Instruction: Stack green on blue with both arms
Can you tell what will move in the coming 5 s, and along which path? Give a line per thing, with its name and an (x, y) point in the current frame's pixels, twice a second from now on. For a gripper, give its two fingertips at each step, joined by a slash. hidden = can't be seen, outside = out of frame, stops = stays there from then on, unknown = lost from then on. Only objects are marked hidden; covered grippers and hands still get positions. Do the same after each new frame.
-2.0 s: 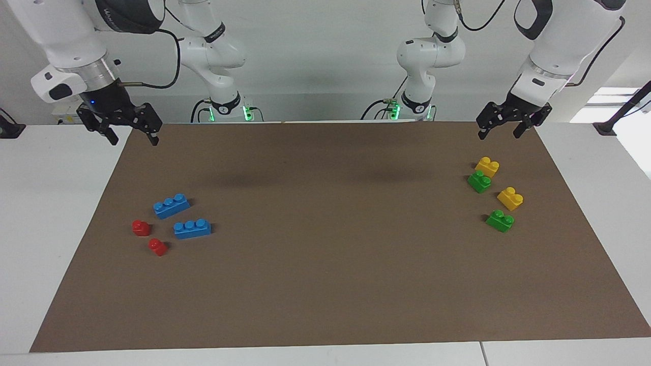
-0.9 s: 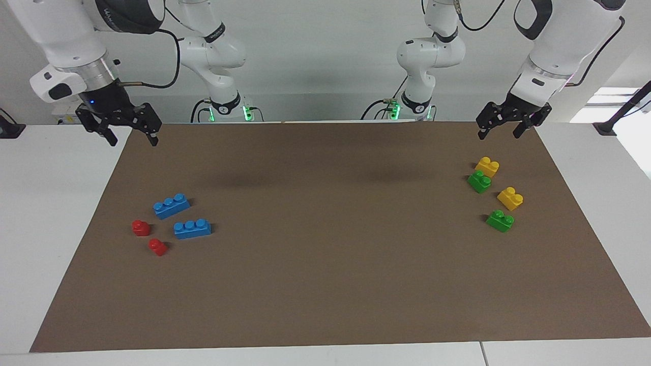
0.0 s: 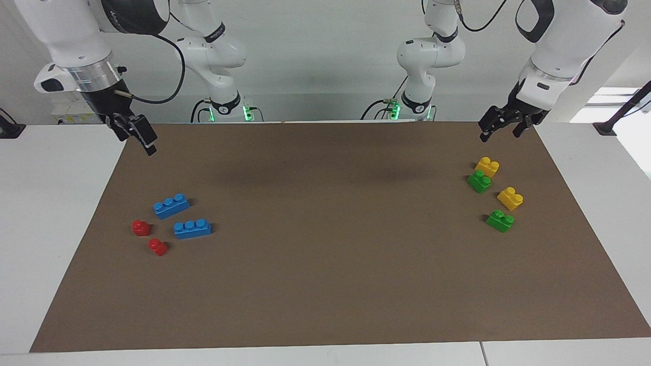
robot's left gripper: (486, 140)/(516, 135) (497, 154)/(519, 142) (497, 173)/(513, 159) (502, 197)/(515, 181) (510, 211)/(518, 192) (509, 221)/(514, 201) (503, 227)/(508, 207) (501, 229)/(504, 208) (501, 231)/(504, 210) (501, 230)/(504, 213) (503, 226)/(505, 219)
robot's right gripper: (125, 139)/(150, 153) (143, 138)/(156, 156) (150, 149)/(154, 169) (150, 174)/(152, 197) (161, 187)/(163, 212) (165, 202)/(167, 227) (174, 211)/(176, 235) (177, 216)/(179, 239) (180, 220)/(182, 242) (180, 222)/(180, 245) (182, 225)/(182, 243)

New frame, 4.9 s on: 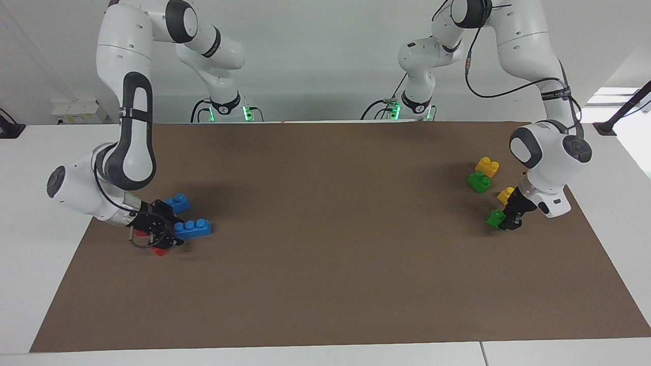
long blue brick: (192, 229) (194, 231) (207, 234) (255, 222) (298, 216) (319, 209) stops
green brick: (499, 220) (499, 220) (498, 221) (481, 211) (450, 196) (408, 183) (388, 179) (352, 184) (340, 190) (330, 197) (325, 198)
robot's left gripper: (503, 228)/(505, 216) (504, 227)/(505, 219) (503, 229)/(504, 221) (489, 222)/(490, 214) (464, 204)/(462, 194) (413, 190)/(411, 181) (385, 186)/(383, 177) (359, 192)/(357, 183) (343, 200)/(341, 192) (336, 204)/(334, 197) (330, 204)/(328, 196)
robot's right gripper: (181, 224)/(181, 244) (185, 231)/(185, 239) (205, 233)/(206, 242) (247, 215)/(248, 225) (291, 216)/(291, 225) (311, 206)/(312, 214) stops

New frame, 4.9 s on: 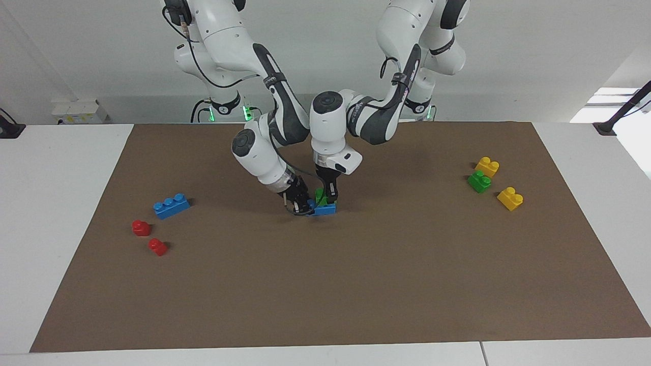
robot's left gripper: (331, 204)/(328, 196) (330, 206)/(328, 199) (331, 208)/(328, 197) (340, 211)/(335, 190) (370, 210)/(366, 188) (413, 209)/(411, 185) (448, 205)/(453, 181) (479, 189)/(494, 169) (490, 166)/(519, 158) (488, 145)/(519, 140) (482, 144)/(514, 139)
robot's right gripper: (311, 205)/(312, 213) (311, 205)/(312, 213) (311, 205)/(312, 213) (311, 205)/(312, 213) (310, 205)/(311, 220) (306, 205)/(307, 223) (294, 208)/(294, 227) (259, 201)/(260, 222) (216, 185)/(228, 202) (193, 183)/(215, 193) (175, 181)/(205, 186)

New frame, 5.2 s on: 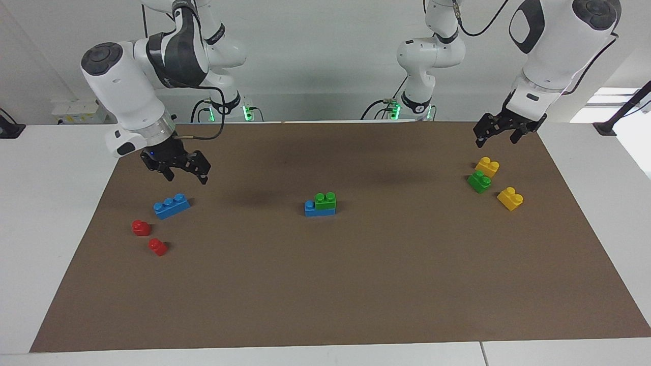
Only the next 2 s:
robot's right gripper: (172, 176)/(203, 178) (155, 149)/(189, 150) (140, 143)/(176, 144) stops

